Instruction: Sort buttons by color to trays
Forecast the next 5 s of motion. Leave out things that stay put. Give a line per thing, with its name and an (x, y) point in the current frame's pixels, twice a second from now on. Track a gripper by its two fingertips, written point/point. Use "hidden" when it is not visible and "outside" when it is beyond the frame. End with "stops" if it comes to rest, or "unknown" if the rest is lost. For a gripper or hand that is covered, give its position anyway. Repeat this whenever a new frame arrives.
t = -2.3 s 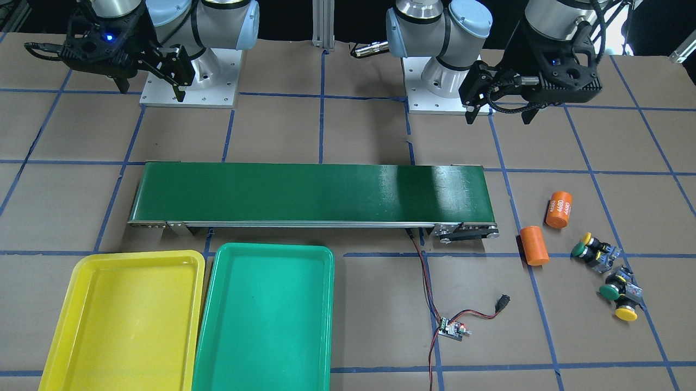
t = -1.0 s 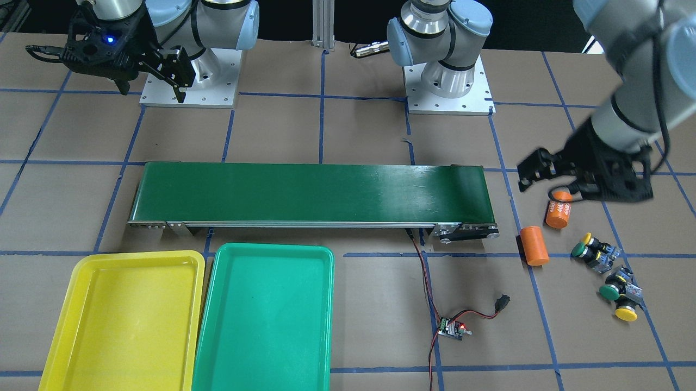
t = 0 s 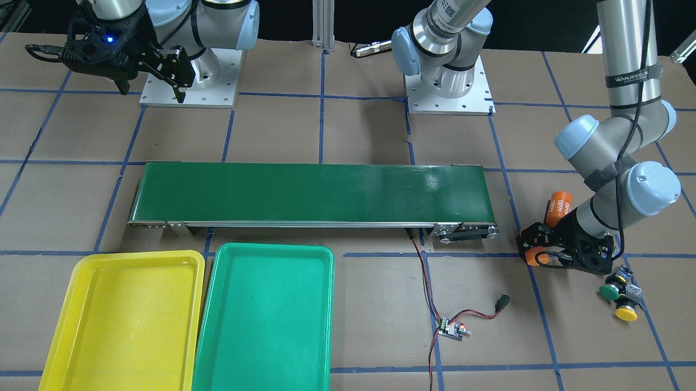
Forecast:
plain orange cylinder: (534, 245) (538, 245) (507, 222) (471, 195) (452, 187) (444, 190) (436, 190) (427, 189) (420, 189) (412, 189) (405, 189)
orange cylinder marked 4680: (559, 209) (559, 209) (559, 209) (559, 209) (559, 209) (559, 209) (559, 209) (559, 209) (558, 208) (556, 208) (528, 200)
robot's left gripper: (554, 259)/(520, 250) (545, 256)/(526, 252) (527, 228)/(506, 219) (472, 199)/(457, 184) (455, 195)/(443, 177) (469, 198)/(445, 169) (558, 203)/(523, 181) (586, 211)/(553, 196) (571, 217)/(541, 203) (561, 215)/(544, 207) (551, 207)/(534, 194)

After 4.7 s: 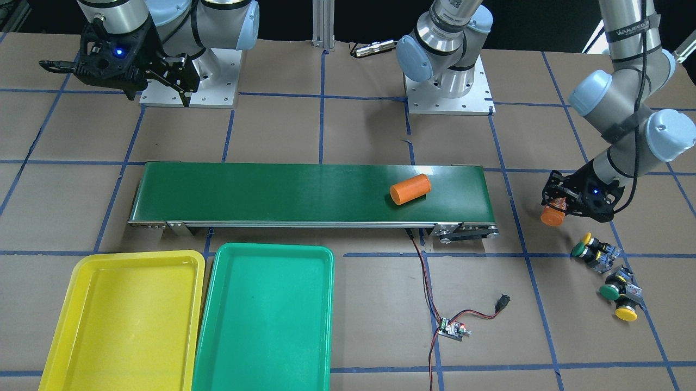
plain orange cylinder: (410, 189) (402, 189) (395, 189) (387, 189) (380, 189) (373, 189) (365, 189) (359, 189) (350, 189) (343, 189) (336, 189)
orange cylinder marked 4680: (556, 207) (515, 197) (474, 187) (451, 186) (448, 196) (438, 191) (427, 183) (422, 183) (415, 188) (408, 187) (400, 186)
robot's left gripper: (559, 214)/(542, 204) (536, 205)/(520, 189) (465, 193)/(455, 176) (456, 192)/(448, 175) (496, 200)/(473, 170) (559, 209)/(524, 182) (607, 239)/(568, 222) (668, 284)/(623, 270) (671, 312)/(628, 303) (658, 315)/(618, 305) (654, 312)/(615, 302)

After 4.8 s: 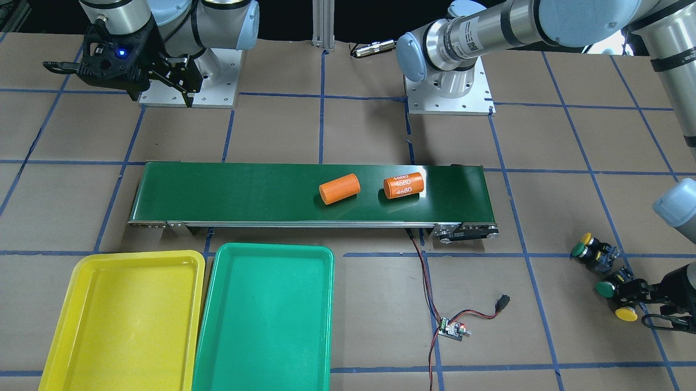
plain orange cylinder: (339, 189) (331, 189) (322, 189) (314, 189) (305, 189) (298, 189) (290, 189) (282, 189) (274, 189) (267, 188) (259, 188)
orange cylinder marked 4680: (403, 186) (395, 186) (387, 186) (378, 186) (371, 186) (363, 186) (355, 186) (348, 186) (341, 186) (333, 186) (325, 186)
yellow push button: (628, 304) (629, 301) (630, 299) (617, 285) (537, 217) (487, 191) (453, 190) (432, 189) (425, 189) (417, 189) (410, 189)
robot's left gripper: (657, 312)/(617, 303) (648, 312)/(611, 302) (638, 310)/(620, 304) (631, 299)/(612, 290) (544, 231)/(527, 218) (485, 183)/(468, 179) (449, 189)/(432, 189) (467, 188)/(431, 191) (543, 223)/(504, 225) (612, 273)/(572, 264) (620, 289)/(581, 270)

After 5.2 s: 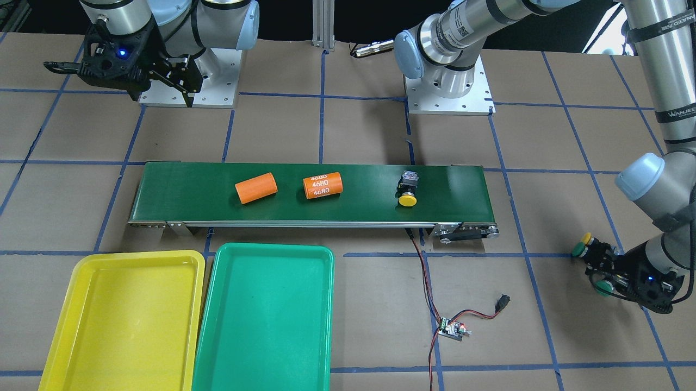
plain orange cylinder: (256, 188) (248, 188) (241, 188) (234, 188) (227, 188) (219, 188) (212, 189) (204, 189) (197, 190) (191, 190) (184, 190)
orange cylinder marked 4680: (322, 186) (315, 186) (309, 186) (301, 186) (294, 186) (287, 186) (279, 186) (272, 185) (266, 185) (259, 185) (252, 185)
yellow push button: (407, 189) (401, 189) (395, 189) (387, 189) (380, 189) (373, 189) (366, 189) (359, 189) (353, 189) (346, 189) (339, 189)
green push button: (612, 282) (613, 283) (613, 283) (560, 249) (507, 214) (472, 201) (442, 194) (425, 191) (419, 191) (413, 191) (407, 191)
robot's left gripper: (624, 293)/(586, 273) (623, 295)/(587, 273) (615, 290)/(599, 282) (594, 280)/(579, 274) (513, 223)/(500, 221) (445, 186)/(432, 187) (449, 198)/(429, 199) (495, 200)/(457, 204) (573, 222)/(535, 219) (621, 255)/(581, 248) (622, 266)/(584, 254)
robot's right gripper: (189, 105)/(140, 99) (189, 105)/(140, 99) (190, 105)/(140, 99) (190, 105)/(141, 99) (189, 104)/(139, 98) (189, 104)/(139, 98) (187, 101)/(136, 95) (189, 98)/(138, 92) (192, 80)/(142, 74) (192, 79)/(142, 73) (200, 79)/(152, 76)

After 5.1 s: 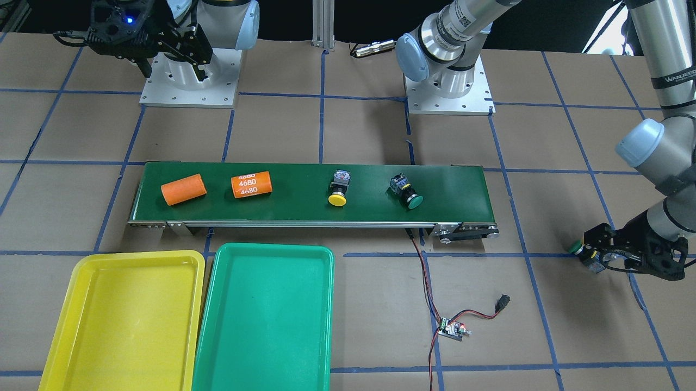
plain orange cylinder: (183, 190) (177, 190) (170, 191) (163, 193) (155, 195) (147, 197) (139, 197) (118, 207) (97, 216) (81, 224) (80, 227)
orange cylinder marked 4680: (251, 185) (245, 185) (238, 185) (230, 185) (223, 185) (215, 185) (206, 185) (199, 184) (192, 184) (184, 184) (174, 184)
yellow push button: (338, 189) (332, 189) (326, 188) (318, 188) (311, 188) (303, 188) (295, 188) (289, 188) (282, 188) (275, 188) (266, 188)
green push button: (406, 191) (399, 191) (393, 191) (386, 191) (379, 191) (371, 191) (364, 191) (357, 191) (351, 191) (343, 191) (334, 191)
green push button: (587, 256) (587, 256) (587, 256) (587, 256) (587, 256) (587, 256) (584, 253) (551, 231) (518, 209) (483, 193) (445, 195)
robot's left gripper: (621, 266)/(583, 253) (607, 262)/(573, 243) (603, 265)/(570, 243) (606, 266)/(572, 244) (607, 265)/(573, 244) (606, 267)/(572, 245) (600, 268)/(568, 246) (595, 262)/(565, 247) (543, 216)/(509, 210) (467, 188)/(435, 188) (454, 193)/(418, 194)
robot's right gripper: (201, 79)/(152, 76) (203, 79)/(155, 76) (205, 83)/(158, 80) (208, 86)/(161, 83) (207, 101)/(159, 98) (220, 132)/(173, 130) (246, 156)/(201, 151) (275, 171)/(232, 166) (281, 180)/(240, 174) (287, 183)/(248, 177) (286, 191)/(250, 185)

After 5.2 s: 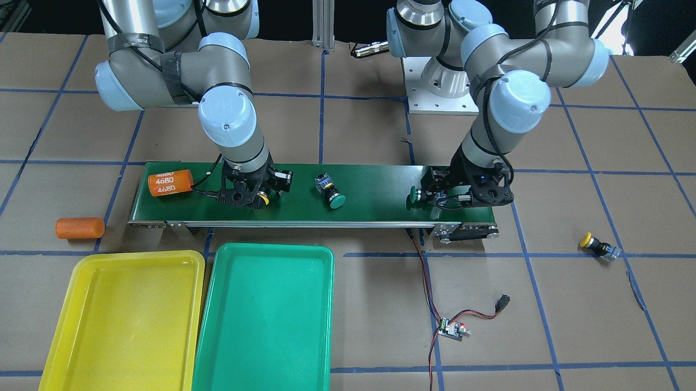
plain orange cylinder: (79, 228) (79, 228) (79, 228) (79, 228) (79, 228) (77, 233) (72, 242) (67, 250) stops
orange cylinder marked 4680: (170, 184) (162, 184) (155, 183) (148, 182) (141, 182) (128, 187) (108, 198) (92, 207) stops
yellow push button: (262, 188) (255, 188) (199, 218) (145, 249) (135, 272) (134, 286) (143, 290) (149, 293) stops
green push button: (329, 191) (322, 191) (316, 191) (310, 191) (303, 191) (295, 191) (286, 190) (278, 190) (271, 190) (263, 190) (259, 190)
green push button: (427, 197) (421, 196) (414, 195) (408, 195) (402, 195) (395, 195) (386, 195) (378, 195) (371, 195) (364, 195) (360, 195)
yellow push button: (600, 247) (600, 247) (600, 247) (600, 247) (600, 247) (600, 246) (600, 244) (587, 238) (532, 219) (477, 199) (444, 188)
robot's left gripper: (468, 195)/(429, 197) (554, 208)/(515, 207) (611, 239)/(572, 225) (622, 257)/(583, 239) (621, 261)/(583, 244) (616, 262)/(579, 244) (613, 261)/(577, 243) (608, 253)/(578, 238) (553, 214)/(521, 207) (475, 184)/(445, 184) (454, 190)/(425, 192)
robot's right gripper: (283, 193)/(252, 188) (270, 191)/(253, 188) (205, 219)/(188, 213) (149, 264)/(130, 259) (143, 286)/(124, 282) (152, 288)/(112, 278) (157, 258)/(114, 248) (209, 185)/(162, 181) (243, 160)/(200, 160) (257, 164)/(216, 165) (268, 175)/(229, 178)

